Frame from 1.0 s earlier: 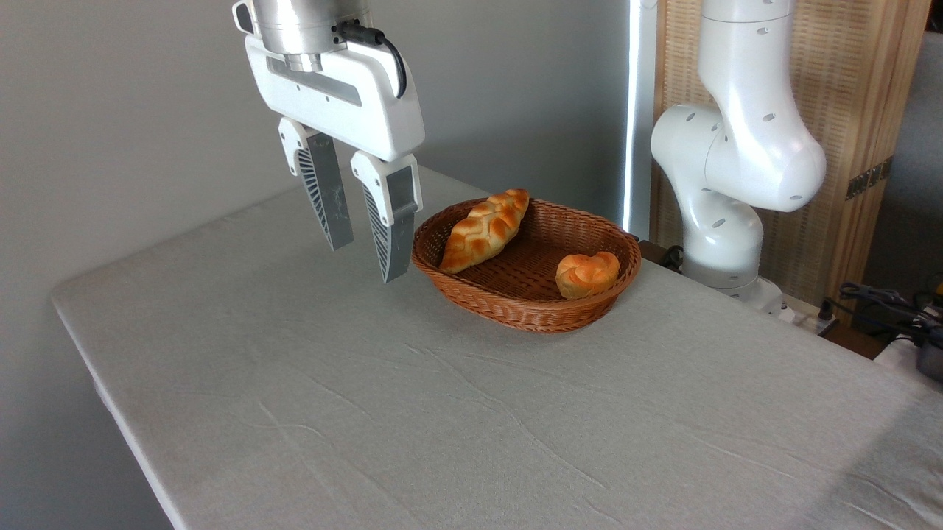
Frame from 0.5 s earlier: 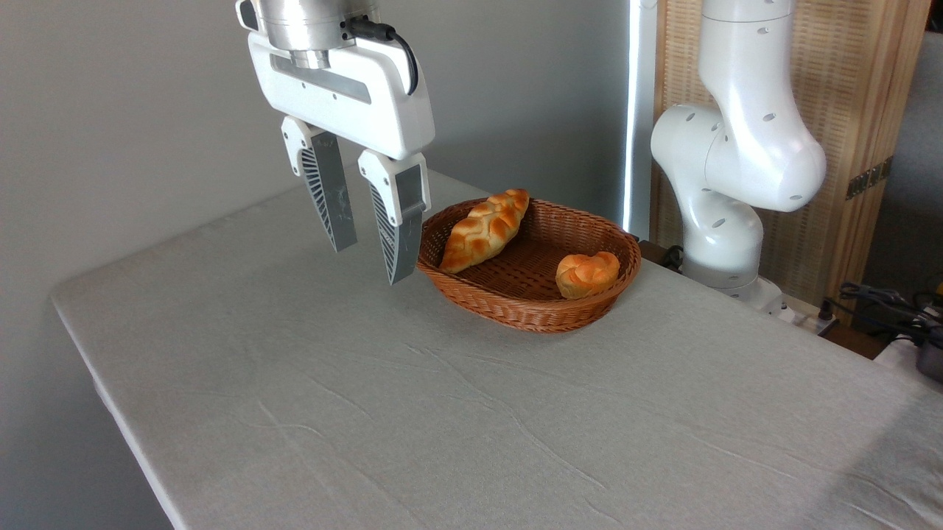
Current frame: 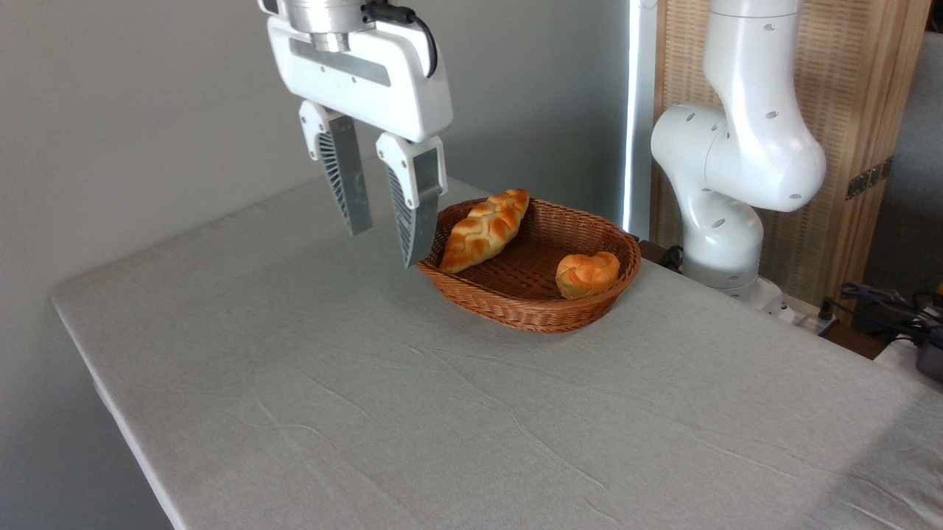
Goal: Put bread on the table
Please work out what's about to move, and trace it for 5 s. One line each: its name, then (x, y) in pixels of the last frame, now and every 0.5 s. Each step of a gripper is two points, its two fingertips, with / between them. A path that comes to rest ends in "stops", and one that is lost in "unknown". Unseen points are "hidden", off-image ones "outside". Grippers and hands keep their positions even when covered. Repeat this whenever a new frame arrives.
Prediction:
long braided bread loaf: (485, 231) (485, 231) (485, 232) (485, 234) (482, 233) (480, 233) (484, 188) (455, 206) (403, 272) (351, 339) (340, 352)
robot gripper: (361, 231)/(415, 265) (435, 156)/(463, 181) (464, 210)/(502, 226) (468, 224)/(511, 245) (466, 229)/(502, 249) (467, 232)/(498, 251) (474, 187)/(501, 205) (446, 202)/(472, 220) (393, 264)/(421, 285) (341, 326)/(370, 349) (337, 297)/(368, 325)

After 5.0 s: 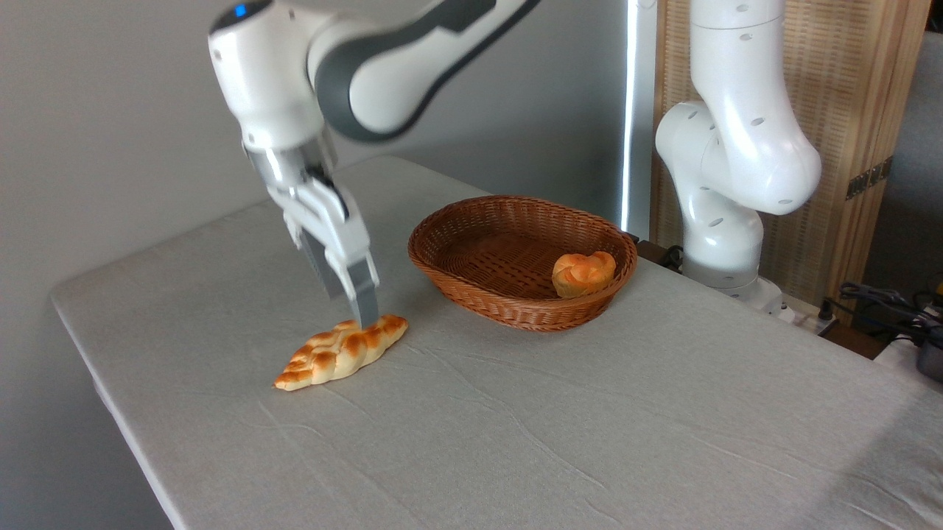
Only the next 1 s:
robot gripper: (337, 297)/(368, 325) (332, 228)/(373, 264) (349, 243)/(404, 275)

